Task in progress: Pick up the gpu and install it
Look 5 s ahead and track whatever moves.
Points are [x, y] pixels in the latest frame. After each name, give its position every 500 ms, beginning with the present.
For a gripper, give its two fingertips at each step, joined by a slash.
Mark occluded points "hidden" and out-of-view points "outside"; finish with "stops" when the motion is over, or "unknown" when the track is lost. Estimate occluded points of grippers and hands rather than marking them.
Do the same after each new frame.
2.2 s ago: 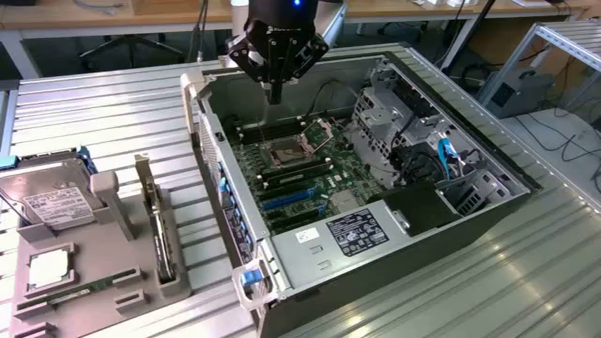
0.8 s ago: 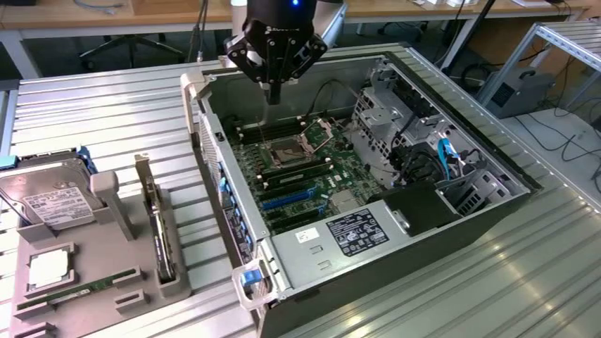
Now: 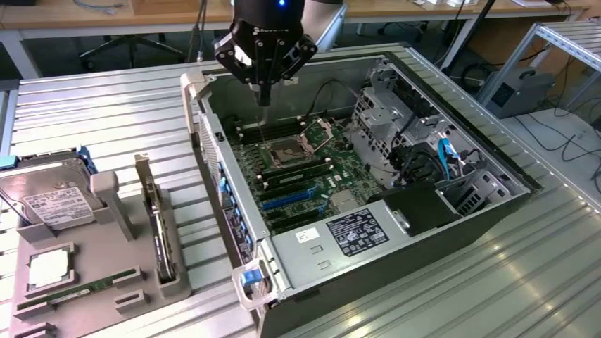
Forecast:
gripper: [263, 99]/[263, 100] [257, 101]/[256, 101] [250, 102]/[250, 102] [242, 103]/[241, 103] [233, 105]/[232, 105] [223, 106]/[222, 106] [213, 108]/[213, 108] [201, 110]/[200, 110] [179, 113]/[179, 113] [161, 116]/[161, 116] [146, 119]/[146, 119]

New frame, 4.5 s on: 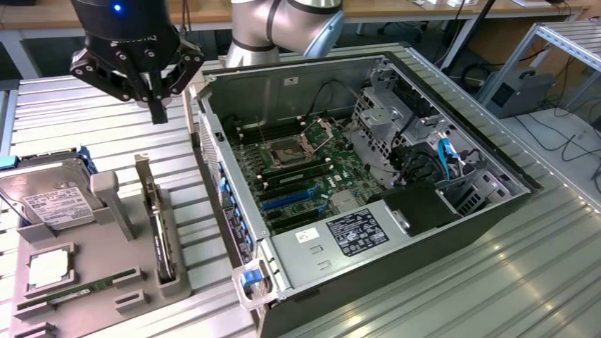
gripper: [161, 116]/[161, 116] [146, 119]/[146, 119] [134, 121]/[133, 121] [130, 122]/[130, 122] [129, 122]/[129, 122] [129, 122]/[129, 122] [129, 122]/[129, 122] [130, 126]/[129, 126] [131, 133]/[130, 133] [131, 142]/[130, 142] [131, 148]/[130, 148]

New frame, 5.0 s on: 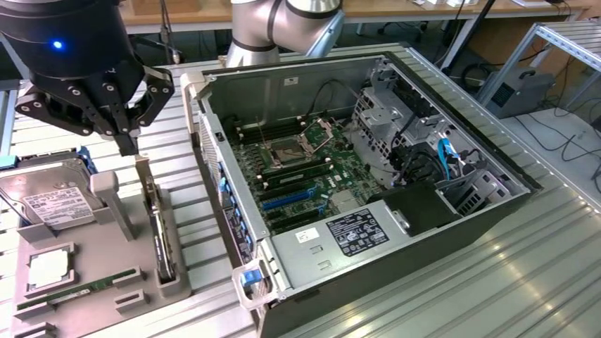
gripper: [131, 148]/[130, 148] [131, 153]/[131, 153] [131, 160]/[131, 160] [131, 165]/[131, 165] [131, 165]/[131, 165] [131, 165]/[131, 165] [131, 165]/[131, 165] [144, 163]/[118, 168] [150, 161]/[111, 169] [153, 171]/[116, 179] [155, 177]/[119, 184]

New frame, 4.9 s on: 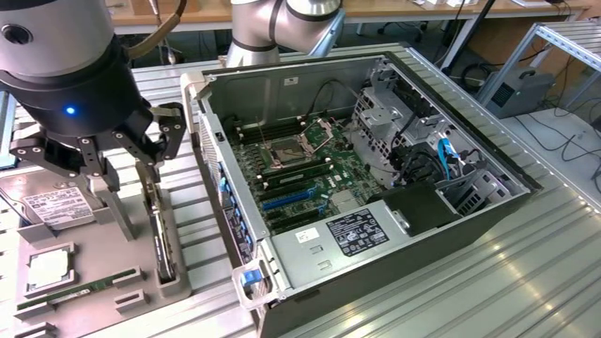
gripper: [155, 176]/[118, 183] [157, 183]/[122, 190] [160, 191]/[126, 198] [163, 198]/[129, 205] [164, 202]/[132, 210] [166, 207]/[134, 214] [167, 213]/[137, 220] [169, 217]/[139, 225] [170, 221]/[141, 228] stops

